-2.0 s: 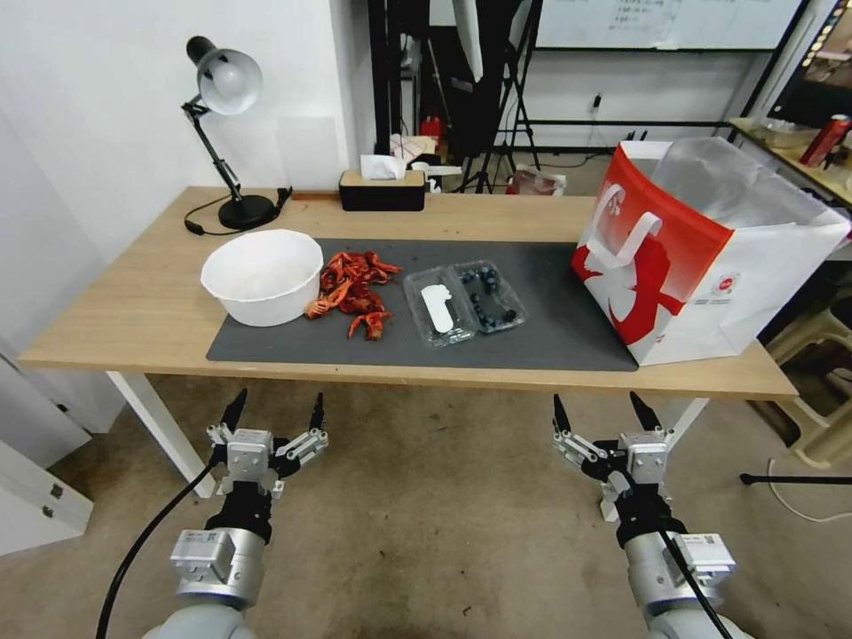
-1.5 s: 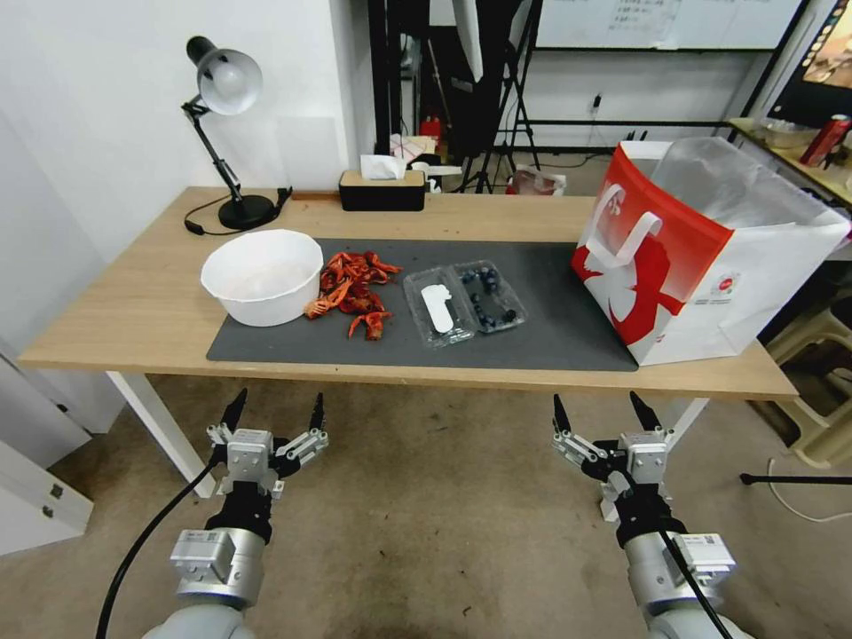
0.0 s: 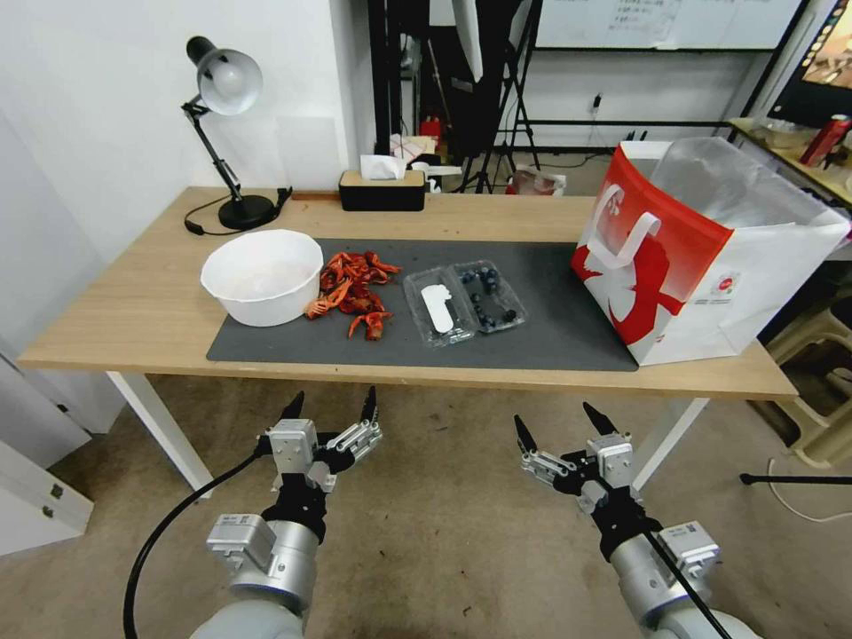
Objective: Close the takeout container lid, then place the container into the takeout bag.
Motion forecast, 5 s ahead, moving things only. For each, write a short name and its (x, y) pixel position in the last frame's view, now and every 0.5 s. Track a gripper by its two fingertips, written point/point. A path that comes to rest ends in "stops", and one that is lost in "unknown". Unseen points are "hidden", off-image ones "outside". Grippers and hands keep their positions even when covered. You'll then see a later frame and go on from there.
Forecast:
clear plastic container of blueberries: (465, 302) (465, 302) (465, 302) (465, 302) (465, 302) (465, 302) (466, 302) (470, 303) (478, 307) (484, 309) (494, 308)
robot's left gripper: (305, 395)/(373, 390) (297, 395)/(364, 391) (288, 395)/(356, 390) (277, 397)/(346, 391) (274, 400)/(343, 392) (270, 400)/(341, 392) (269, 398)/(341, 390) (266, 396)/(338, 387) (266, 394)/(338, 386) (269, 395)/(341, 387) (272, 396)/(345, 388)
robot's right gripper: (584, 405)/(518, 419) (582, 382)/(518, 396) (560, 328)/(504, 339) (562, 289)/(508, 296) (547, 280)/(496, 291) (546, 289)/(497, 301) (555, 297)/(506, 309) (560, 301)/(510, 313) (570, 302)/(519, 313) (581, 310)/(529, 322) (580, 315)/(526, 326)

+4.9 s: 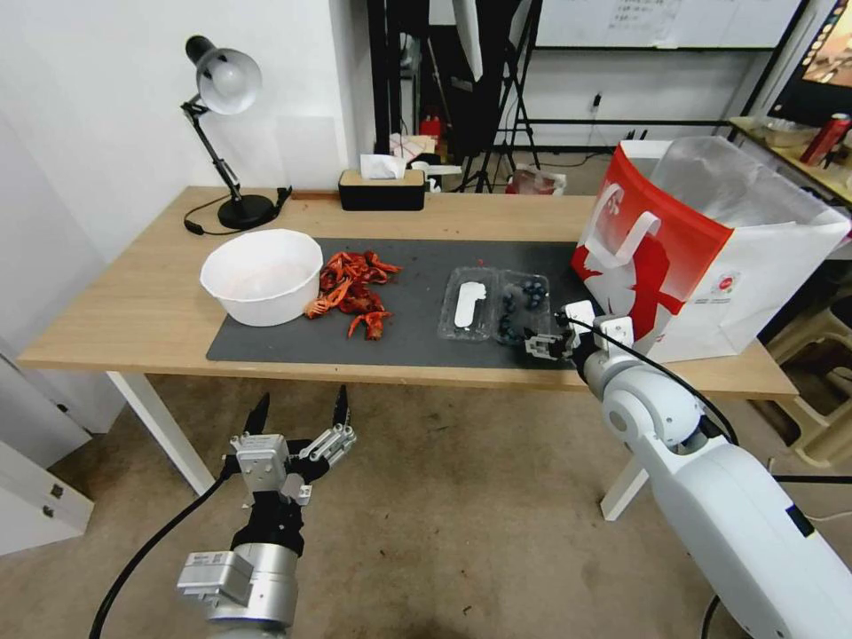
robot's left gripper: (272, 396)/(344, 388) (270, 395)/(344, 388) (283, 389)/(354, 387) (311, 387)/(374, 382) (376, 354)/(412, 325) (444, 333)/(475, 300) (463, 340)/(496, 305) (471, 344)/(504, 310) stops
robot's right gripper: (580, 317)/(527, 328) (587, 289)/(530, 298) (631, 333)/(567, 340) (632, 383)/(567, 389) (626, 383)/(562, 391) (628, 386)/(562, 393) (628, 390)/(561, 396) stops

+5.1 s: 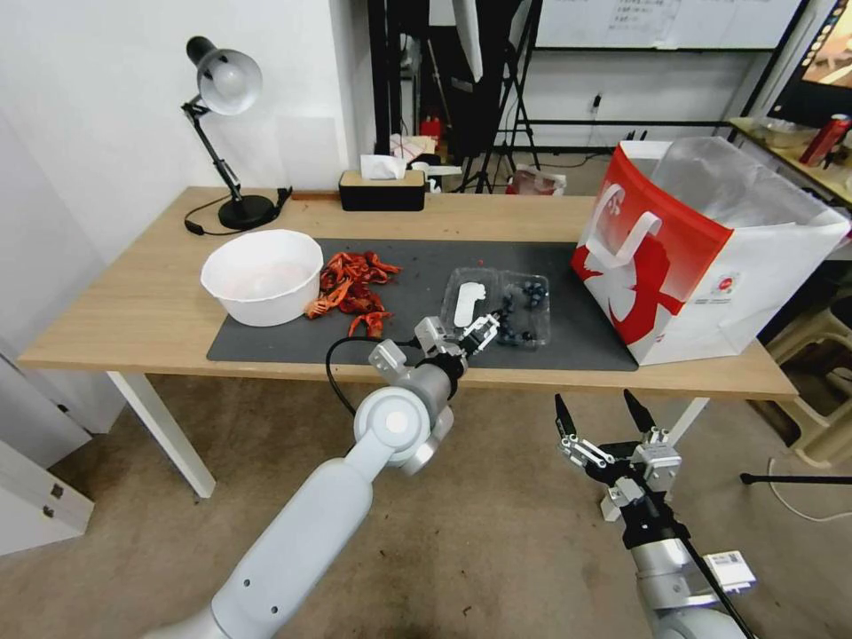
clear plastic container of blueberries: (494, 308) (494, 308) (499, 304) (504, 300) (514, 297) (523, 298) (530, 300) (532, 300) (534, 297) stops
robot's left gripper: (472, 347)/(504, 314) (475, 342)/(506, 307) (476, 338)/(505, 301) (481, 330)/(508, 295) (490, 325)/(517, 295) (496, 312)/(523, 288) (508, 302)/(534, 281) (518, 300)/(545, 279) (538, 298)/(568, 278) (547, 294)/(569, 278) (555, 291)/(559, 287)

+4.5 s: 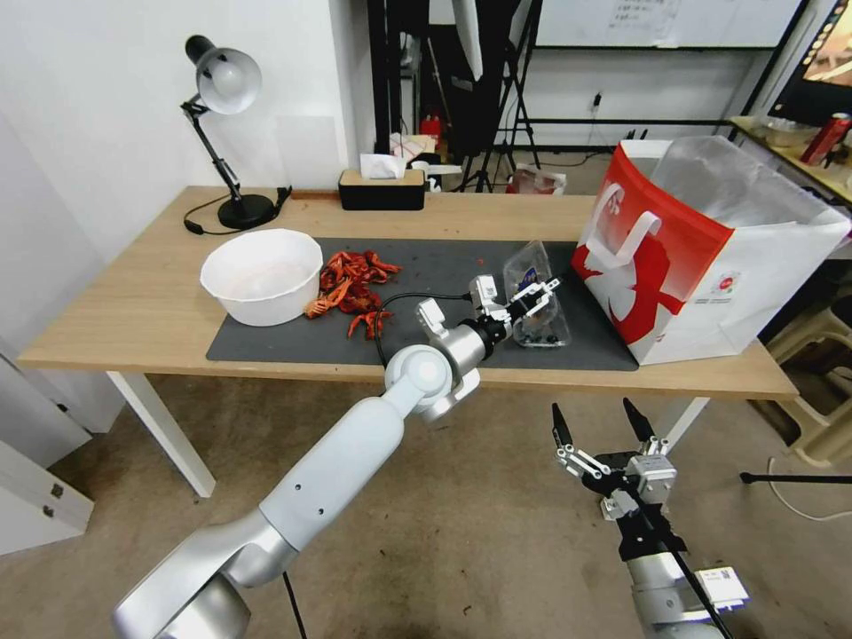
robot's left gripper: (547, 294)/(569, 278) (555, 291)/(559, 287) (561, 293)/(562, 293) (571, 314)/(571, 314) (552, 327)/(552, 327) (545, 324)/(546, 324) (544, 321)/(544, 321) (543, 318)/(543, 318) (544, 315)/(545, 315) (541, 311)/(541, 311) (540, 309)/(541, 309)
robot's right gripper: (623, 400)/(555, 406) (623, 398)/(555, 404) (623, 397)/(554, 404) (625, 395)/(556, 401) (640, 371)/(579, 367) (635, 347)/(591, 330) (619, 332)/(585, 306) (620, 319)/(580, 293) (607, 308)/(568, 284) (588, 306)/(546, 288) (581, 309)/(538, 293)

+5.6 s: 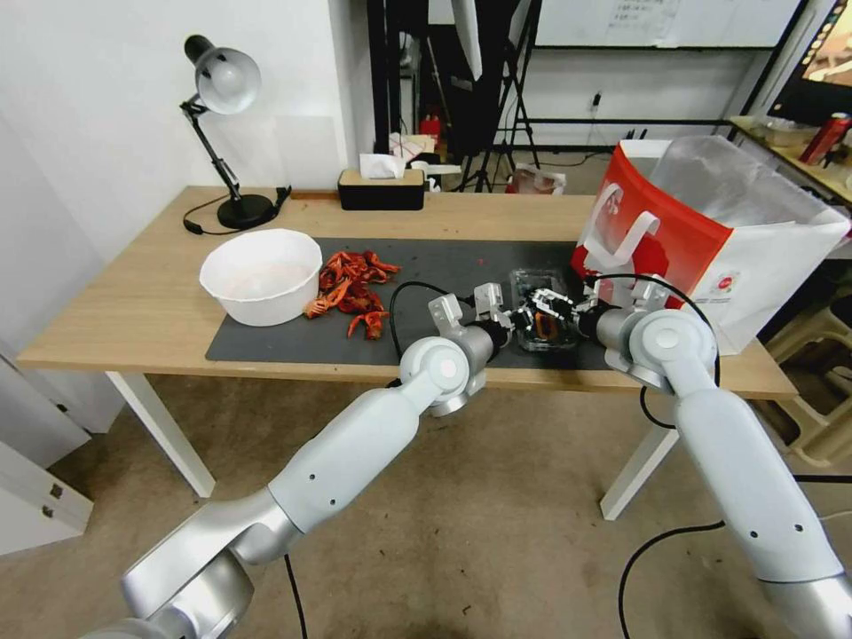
clear plastic container of blueberries: (543, 310) (539, 311) (535, 311) (533, 312) (534, 312) (533, 311) (536, 313) (555, 324) (549, 322) (543, 291) (581, 189)
robot's left gripper: (540, 307)/(540, 307) (538, 306)/(539, 306) (536, 299)/(536, 299) (526, 294)/(526, 294) (507, 294)/(507, 294) (477, 296)/(486, 292) (412, 331)/(444, 319) (347, 344)/(403, 360) (320, 378)/(378, 389) (313, 386)/(371, 394) (305, 386)/(364, 392)
robot's right gripper: (564, 320)/(525, 297) (548, 318)/(524, 302) (539, 314)/(533, 310) (538, 313)/(538, 313) (541, 313)/(541, 313) (539, 312)/(539, 312) (537, 309)/(537, 309) (566, 327)/(565, 327) (557, 321)/(557, 320) (547, 292)/(546, 292) (595, 160)/(595, 160)

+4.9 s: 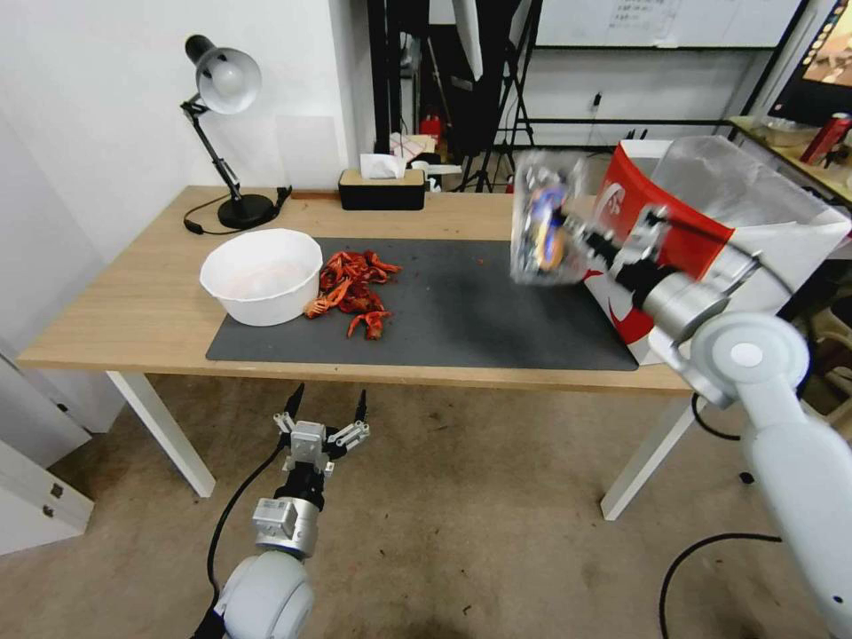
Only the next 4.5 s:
clear plastic container of blueberries: (550, 218) (708, 73) (776, 113) hidden hidden hidden hidden hidden hidden hidden
robot's left gripper: (305, 386)/(364, 392) (304, 386)/(363, 392) (309, 390)/(367, 395) (305, 388)/(364, 392) (303, 386)/(362, 390) (301, 387)/(360, 391) (299, 389)/(358, 392) (293, 394)/(353, 396) (287, 398)/(347, 398) (293, 408)/(352, 409)
robot's right gripper: (569, 195)/(569, 195) (764, 58)/(764, 58) (795, 114)/(794, 114) (763, 158)/(738, 149) (766, 164)/(707, 143) (700, 152)/(636, 148) (668, 232)/(598, 243) (691, 299)/(614, 306) (674, 379)/(603, 381) (660, 397)/(594, 396)

